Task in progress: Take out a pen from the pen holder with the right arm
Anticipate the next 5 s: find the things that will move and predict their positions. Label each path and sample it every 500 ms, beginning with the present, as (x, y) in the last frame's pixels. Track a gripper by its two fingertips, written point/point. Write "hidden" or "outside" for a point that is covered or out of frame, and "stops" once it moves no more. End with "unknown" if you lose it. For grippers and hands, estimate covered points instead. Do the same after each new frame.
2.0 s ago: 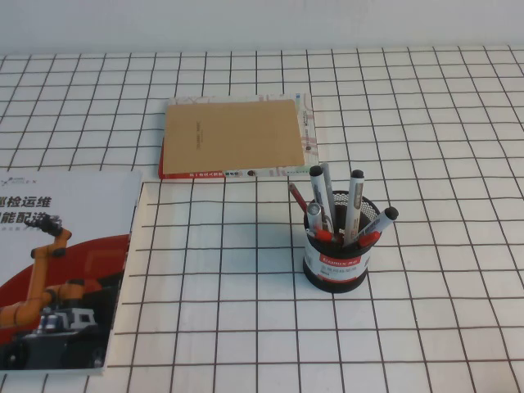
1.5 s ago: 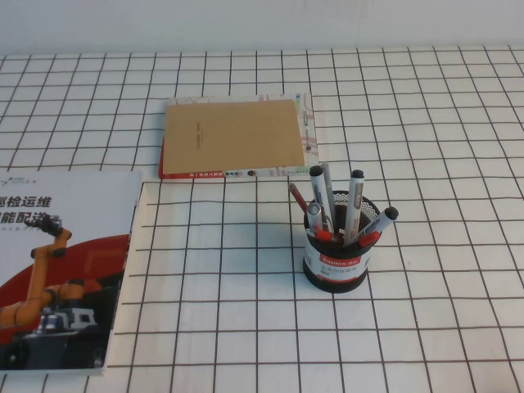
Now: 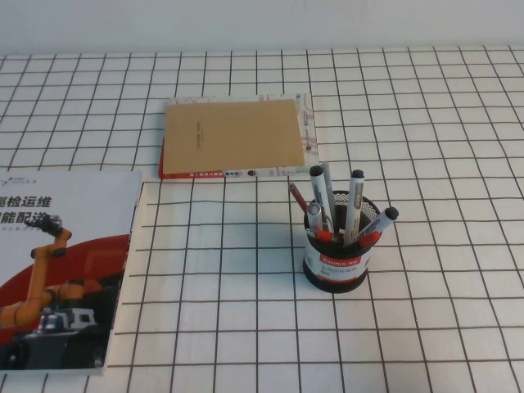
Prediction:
black pen with red cap: (347, 255) (347, 255) (347, 255) (347, 255) (347, 255) (347, 254) (350, 245) (355, 230) (361, 215) (364, 205) (366, 200)
black robot gripper: outside (455, 218)/(459, 203) (378, 238)/(397, 229) (359, 256)/(398, 240) (354, 266)/(392, 254) (349, 242)/(385, 232) (354, 222)/(385, 214) (364, 205)/(389, 199) (375, 188)/(394, 185) (382, 171)/(399, 167) (386, 156)/(404, 148)

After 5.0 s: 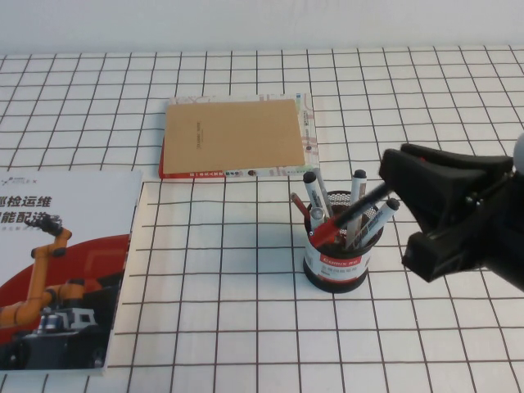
black pen with red cap: (366, 200) (245, 295) (233, 296) (158, 254) (157, 260) (156, 265) stops
black robot gripper: (386, 156)/(404, 148) (244, 236)/(260, 224) (224, 243)/(243, 236) (153, 206)/(170, 202) (155, 214)/(179, 210) (157, 221)/(187, 219) (162, 157)/(188, 151) (252, 188)/(278, 181) (436, 248)/(452, 236) outside outside

